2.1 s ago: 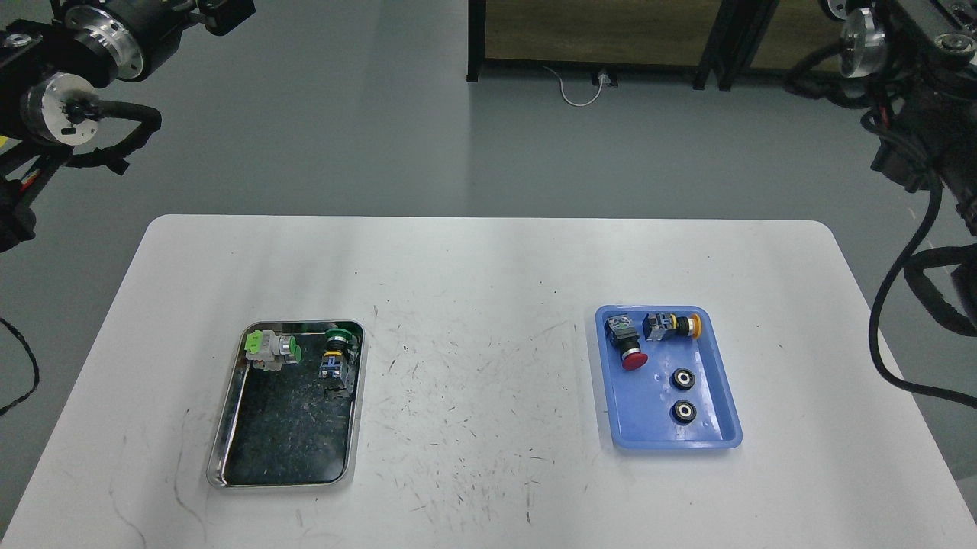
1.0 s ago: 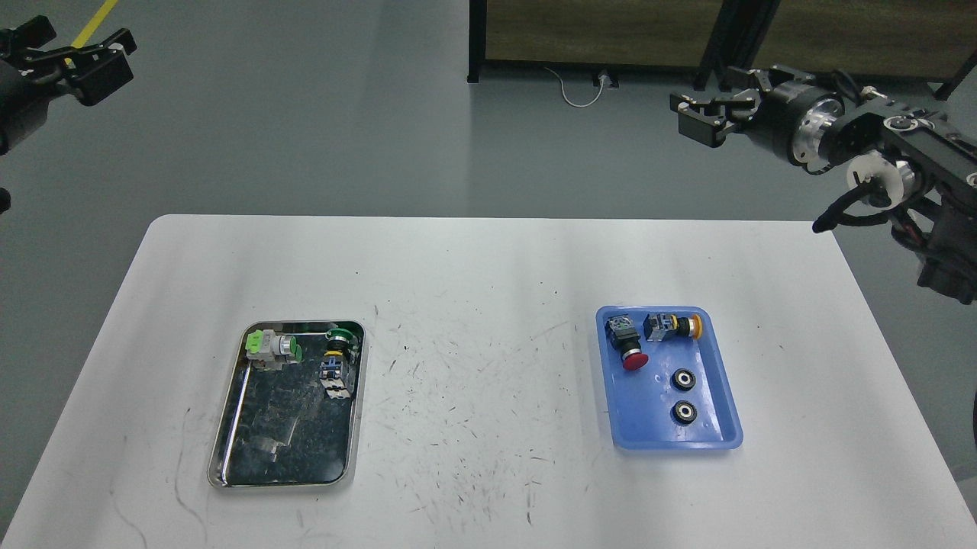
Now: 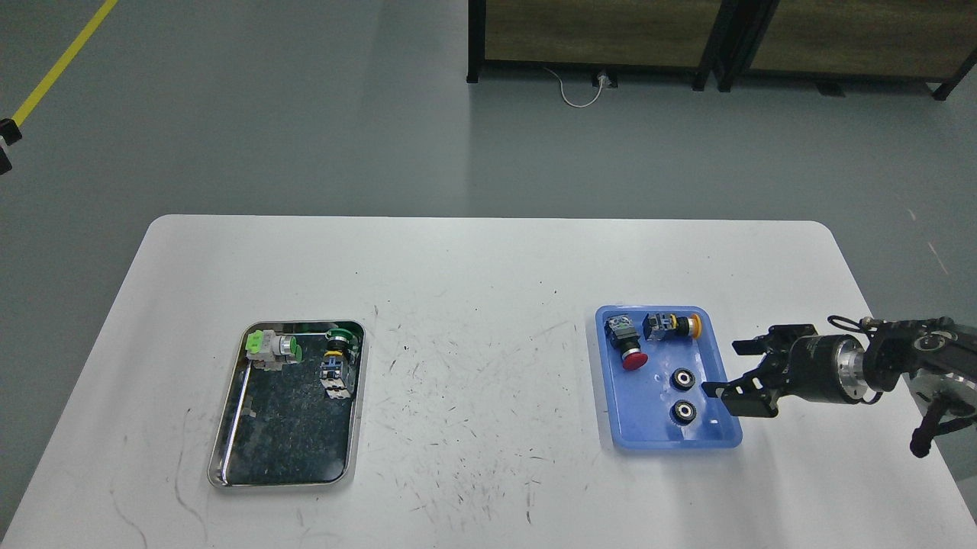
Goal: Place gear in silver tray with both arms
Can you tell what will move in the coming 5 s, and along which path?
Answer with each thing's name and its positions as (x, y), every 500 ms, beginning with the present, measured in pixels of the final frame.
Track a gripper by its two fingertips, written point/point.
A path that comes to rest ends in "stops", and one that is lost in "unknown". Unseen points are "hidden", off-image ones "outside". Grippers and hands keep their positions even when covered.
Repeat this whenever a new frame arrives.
small black gear: (682, 378) (682, 378) (682, 379) (681, 381) (641, 385) (565, 393) (490, 409) (465, 424) (456, 425) stops
robot's left gripper: outside/(3, 169) outside/(1, 166) outside/(1, 167) outside outside outside/(13, 173) (4, 110)/(30, 181) (2, 110)/(28, 181) (9, 104)/(36, 175) (207, 153)/(207, 214) (396, 317)/(370, 355)
robot's right gripper: (710, 331)/(736, 376) (677, 339)/(702, 381) (678, 348)/(696, 378) (683, 362)/(686, 368) (671, 336)/(674, 342) (560, 324)/(565, 330) (479, 388)/(486, 391) (422, 409)/(459, 415) (443, 358)/(483, 369) (609, 192)/(637, 222) (714, 90)/(731, 134)

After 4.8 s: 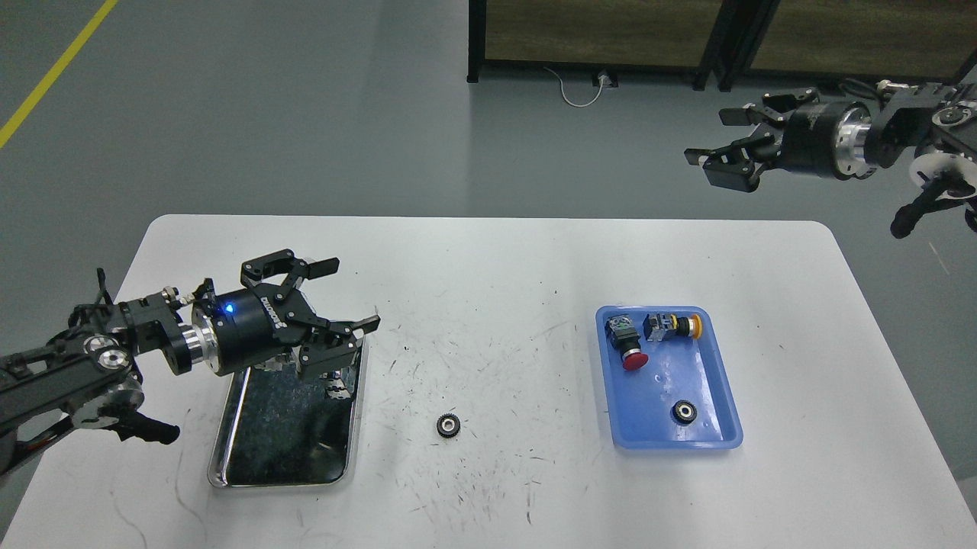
small black gear: (449, 425) (449, 425) (449, 425) (449, 425) (449, 425) (448, 418) (433, 401) (335, 401) (281, 440) (271, 456) (270, 457)
robot's left gripper: (370, 275)/(350, 319) (441, 388)/(406, 417) (461, 404)/(425, 432) (463, 418)/(436, 440) (455, 422)/(432, 440) (455, 426)/(444, 434) (440, 377)/(430, 388) (336, 369)/(327, 381) (281, 451)/(269, 467) (275, 432)/(245, 475) (185, 258)/(174, 311)
robot's right gripper: (703, 97)/(721, 141) (720, 88)/(736, 132) (726, 91)/(743, 135) (727, 96)/(743, 140) (728, 100)/(744, 144) (736, 99)/(753, 143) (739, 106)/(756, 150) (731, 100)/(748, 144) (695, 104)/(712, 147) (685, 112)/(703, 155) (662, 237)/(687, 273)

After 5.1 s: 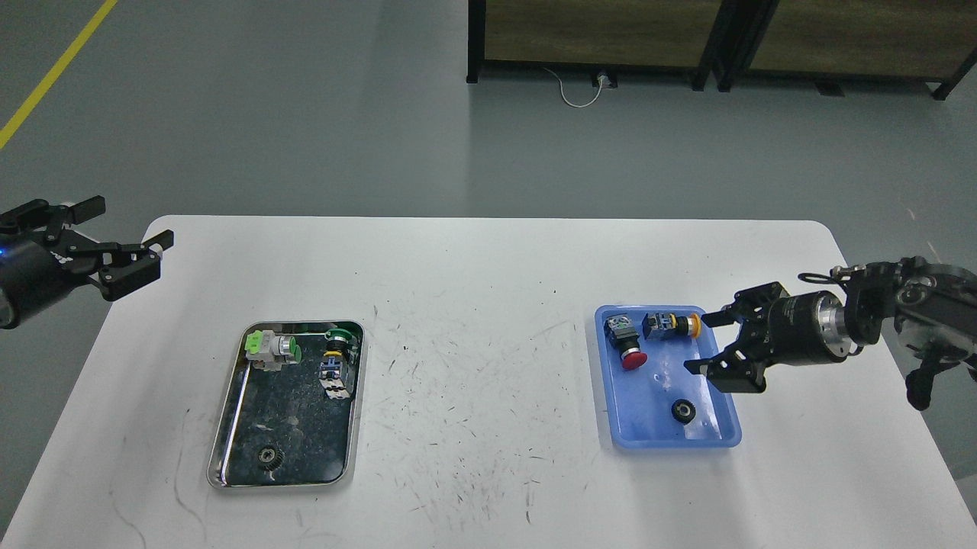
small black gear: (684, 412) (684, 412) (684, 412) (684, 412) (680, 403) (647, 357) (527, 339) (470, 376) (458, 386) stops
robot's left gripper: (155, 210)/(150, 268) (115, 149)/(117, 212) (111, 145)/(115, 208) (104, 141)/(108, 205) (95, 139)/(98, 203) (103, 148)/(105, 212) (109, 154)/(110, 217) (114, 163)/(113, 225) (113, 161)/(113, 224) (229, 216)/(218, 270) (420, 338)/(394, 378)
robot's right gripper: (678, 294)/(707, 327) (668, 379)/(702, 408) (653, 375)/(683, 401) (668, 381)/(693, 401) (673, 392)/(682, 398) (650, 322)/(658, 329) (497, 333)/(509, 336) (442, 358)/(480, 363) (433, 329)/(474, 340) (602, 154)/(629, 188) (756, 85)/(772, 131)

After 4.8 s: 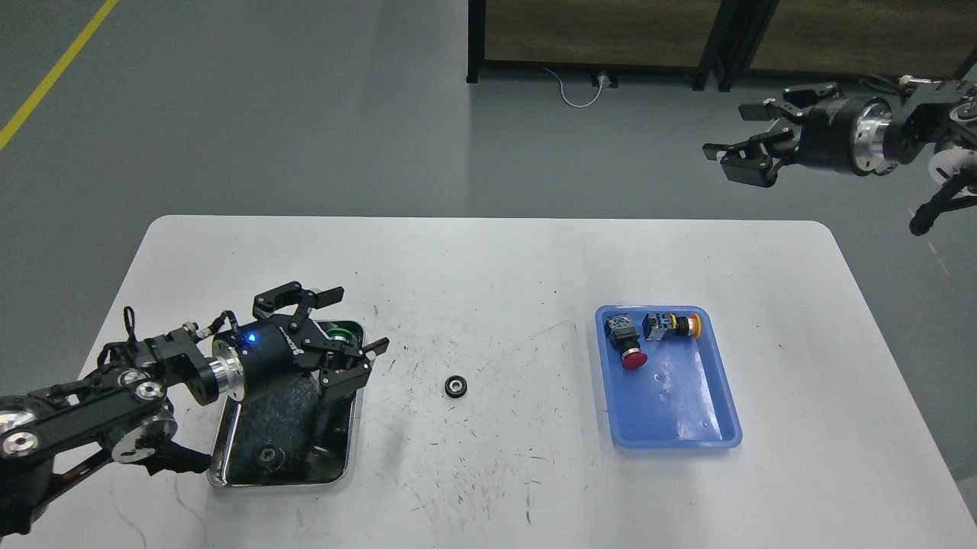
small black gear: (456, 387) (456, 387) (456, 387) (456, 387) (445, 385) (384, 372) (324, 358) (285, 381) (282, 407) stops
robot's left gripper: (367, 295)/(347, 340) (467, 368)/(438, 406) (471, 365)/(444, 403) (470, 376)/(449, 407) (468, 388)/(457, 404) (478, 390)/(472, 398) (360, 327)/(355, 336) (275, 396)/(269, 407) (289, 390)/(274, 420) (238, 301)/(227, 352) (173, 38)/(181, 106)
robot's right gripper: (719, 94)/(737, 137) (787, 91)/(801, 137) (791, 97)/(805, 143) (790, 101)/(804, 147) (789, 103)/(803, 149) (789, 105)/(803, 151) (769, 107)/(783, 153) (729, 116)/(744, 160) (715, 120)/(731, 163) (732, 85)/(742, 138) outside/(802, 60)

